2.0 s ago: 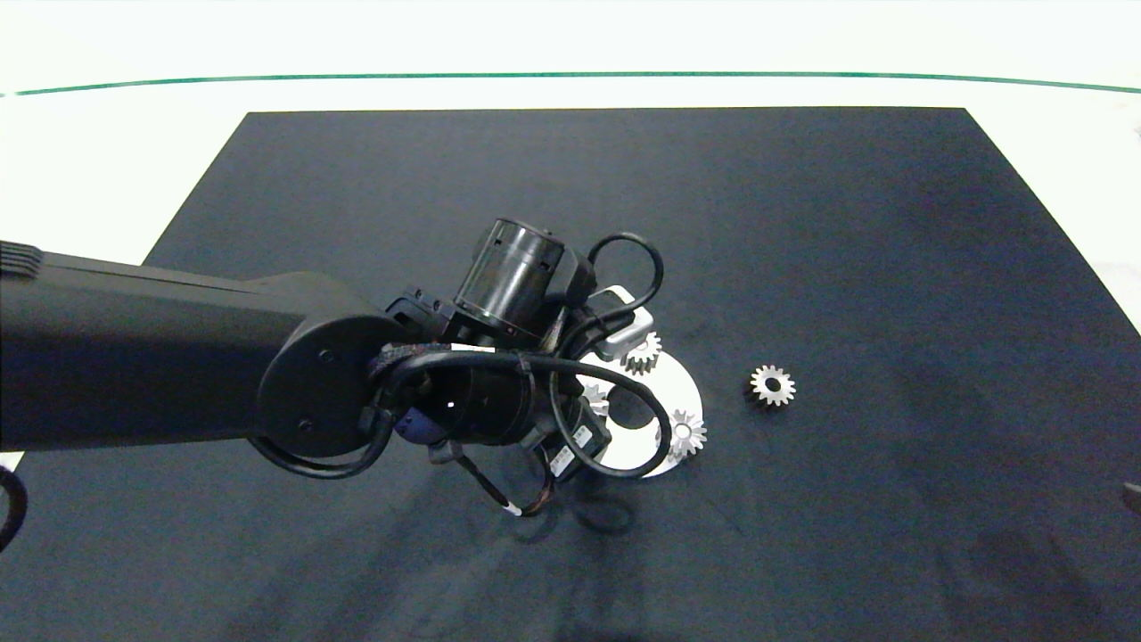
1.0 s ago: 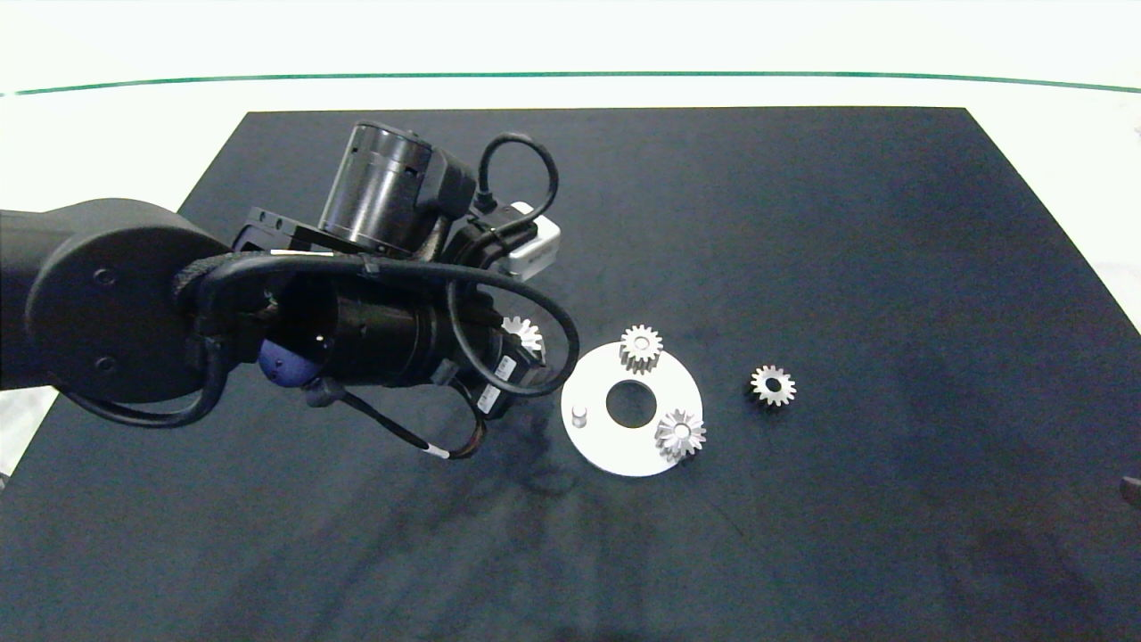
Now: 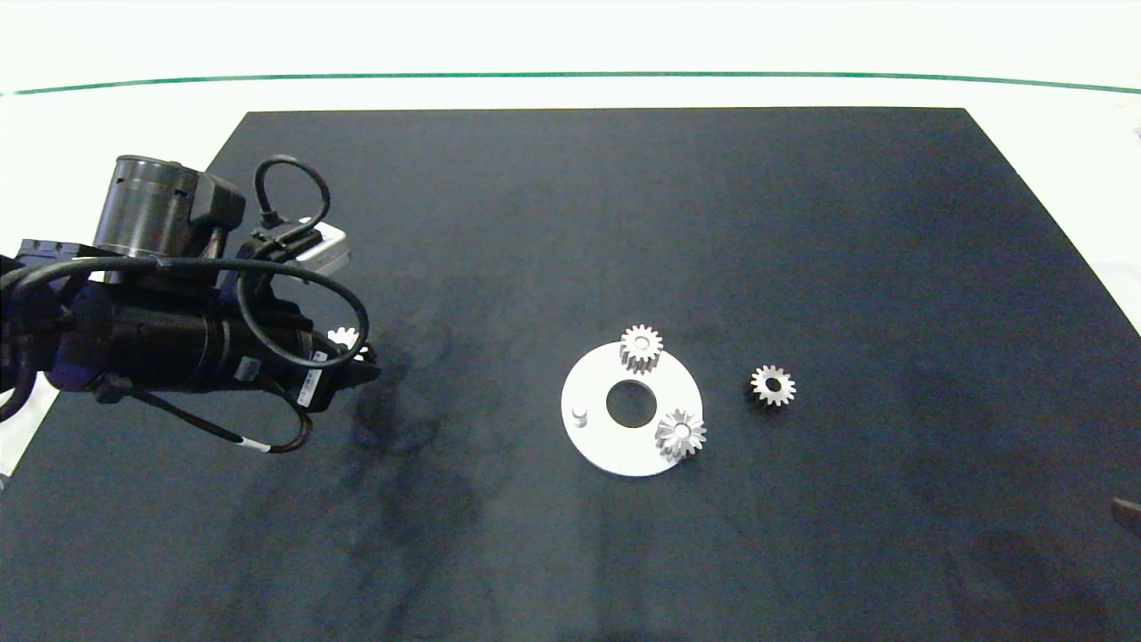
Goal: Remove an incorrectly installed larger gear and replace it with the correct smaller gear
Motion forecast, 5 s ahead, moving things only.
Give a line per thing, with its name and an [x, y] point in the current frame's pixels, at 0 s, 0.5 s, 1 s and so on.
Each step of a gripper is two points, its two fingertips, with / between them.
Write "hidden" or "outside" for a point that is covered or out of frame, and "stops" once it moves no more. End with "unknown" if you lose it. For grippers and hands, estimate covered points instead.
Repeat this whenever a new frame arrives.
larger silver gear: [344, 350] [329, 378] [325, 389] [327, 399] stops
robot's left gripper: [347, 351]/[367, 363] [328, 379]/[347, 390] [301, 378]/[373, 421] [296, 379]/[369, 420] [272, 362]/[352, 407] [221, 356]/[313, 407] [160, 342]/[268, 393] [121, 339]/[238, 391] [113, 345]/[232, 395] [115, 356]/[233, 406] [115, 362]/[232, 412]
robot's right gripper: [1138, 505]/outside [1136, 509]/outside [1131, 517]/outside [1131, 507]/outside [1081, 457]/outside [940, 413]/[1045, 392] [857, 421]/[949, 389] [789, 400]/[874, 364] [759, 401]/[841, 366] [741, 400]/[819, 366] [746, 394]/[813, 366]

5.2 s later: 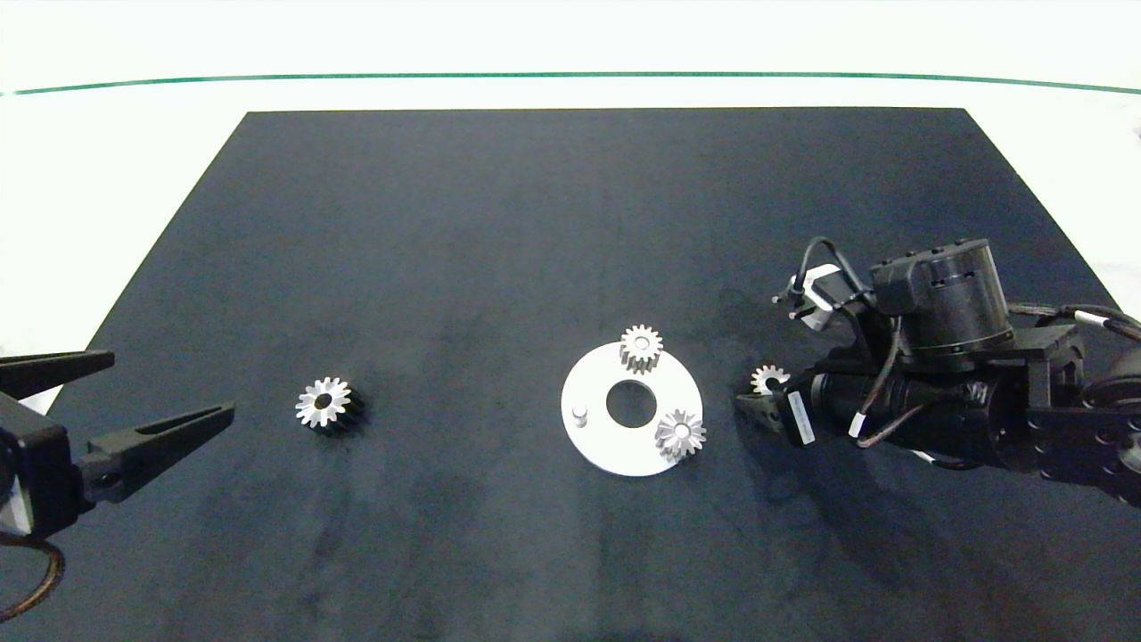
smaller silver gear: [768, 387] [768, 386] [770, 385] [774, 385] [779, 376] [762, 349] [705, 331] [638, 356] [585, 381] [574, 394] [576, 401]
robot's left gripper: [114, 363]/[232, 413] [113, 366]/[231, 416] [116, 375]/[233, 425] [117, 377]/[234, 427] [118, 377]/[234, 427] [110, 390]/[228, 439] [61, 395]/[188, 443] [7, 410]/[144, 466] outside/[125, 484] outside/[131, 500] [1, 448]/[137, 508]
robot's right gripper: [748, 394]/[810, 368] [754, 390]/[803, 369] [757, 387]/[793, 372] [763, 385]/[787, 375] [769, 386]/[787, 379] [761, 340]/[780, 332] [690, 331]/[708, 321] [622, 360]/[640, 348] [571, 387]/[589, 373] [562, 404]/[579, 390] [573, 412]/[590, 397]

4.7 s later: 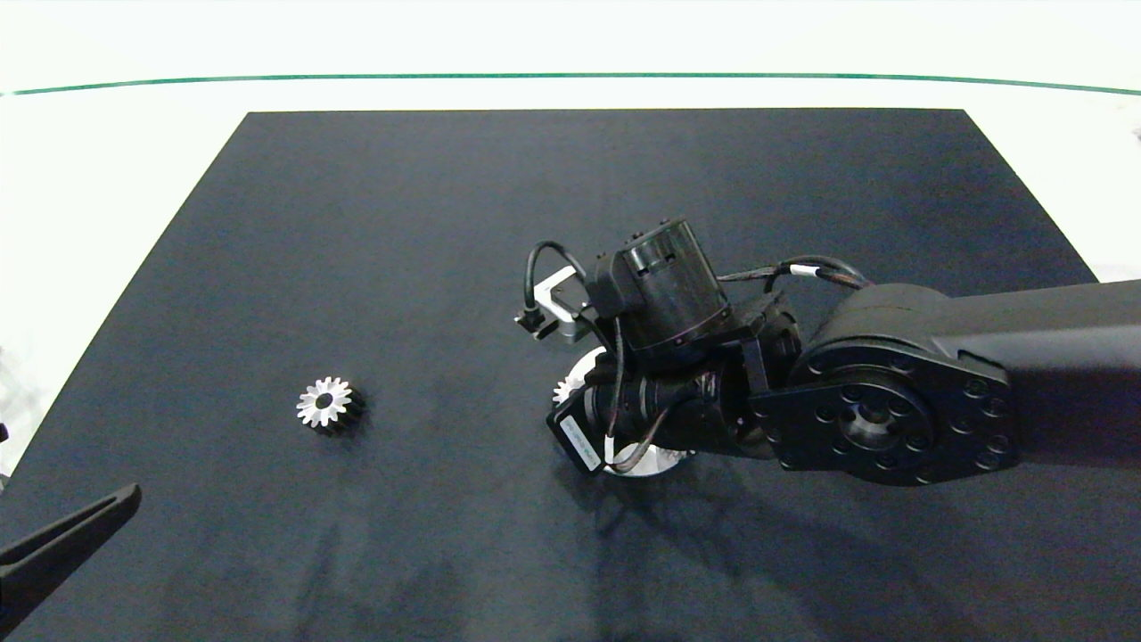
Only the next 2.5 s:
robot's left gripper: outside/[134, 503] [3, 454]/[138, 515] [5, 470]/[140, 532] [7, 473]/[141, 536] [2, 475]/[137, 538] outside/[91, 535]
robot's right gripper: [566, 405]/[583, 391] [574, 413]/[591, 398] [567, 403]/[584, 389] [532, 430]/[607, 366] [541, 416]/[618, 355] [682, 339]/[781, 288]

